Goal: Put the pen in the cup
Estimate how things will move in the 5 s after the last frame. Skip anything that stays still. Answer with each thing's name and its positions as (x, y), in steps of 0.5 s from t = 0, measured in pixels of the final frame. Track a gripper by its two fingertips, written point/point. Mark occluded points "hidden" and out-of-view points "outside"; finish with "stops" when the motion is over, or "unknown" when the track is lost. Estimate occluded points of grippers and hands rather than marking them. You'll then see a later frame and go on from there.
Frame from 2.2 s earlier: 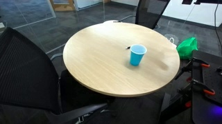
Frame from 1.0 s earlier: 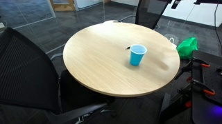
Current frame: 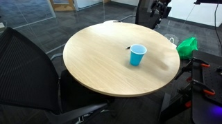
orange and black pen: (133, 46) (133, 46) (133, 46) (133, 46) (133, 46) (133, 46) (133, 47) (134, 47) (131, 41) (128, 34) (126, 27)
gripper: (151, 17)/(157, 23) (150, 20)/(156, 26) (142, 29)/(149, 35) (136, 36)/(142, 43) (133, 40)/(140, 46) (132, 43)/(137, 48) (132, 46)/(135, 48) (133, 47)/(134, 48) (133, 39)/(134, 40) (129, 32)/(130, 33) (125, 28)/(127, 29)

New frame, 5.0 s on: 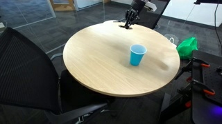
orange and black pen: (126, 27) (126, 24) (126, 21) (120, 21) (116, 24) (118, 20) (120, 16) (129, 17) (136, 25) (141, 32) (147, 35)
gripper: (125, 28)/(127, 29) (124, 24)/(125, 25) (124, 22)/(126, 23) (119, 21)/(121, 22) (115, 25)/(118, 26) (115, 26)/(117, 27) (118, 17)/(120, 18) (128, 17)/(131, 17) (135, 25)/(138, 25) (138, 32)/(141, 32) (145, 35)/(148, 35)

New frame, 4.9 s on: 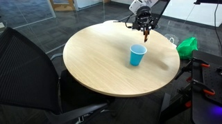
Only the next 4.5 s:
orange and black pen: (146, 34) (147, 39) (143, 43) (139, 48) (137, 55) (135, 56) stops
gripper: (144, 34)/(148, 34) (146, 39)/(149, 39) (143, 42)/(146, 42) (137, 48)/(140, 48) (137, 50)/(140, 50) (134, 49)/(145, 50) (133, 47)/(148, 48) (134, 43)/(150, 44) (138, 35)/(155, 37) (142, 27)/(162, 31)

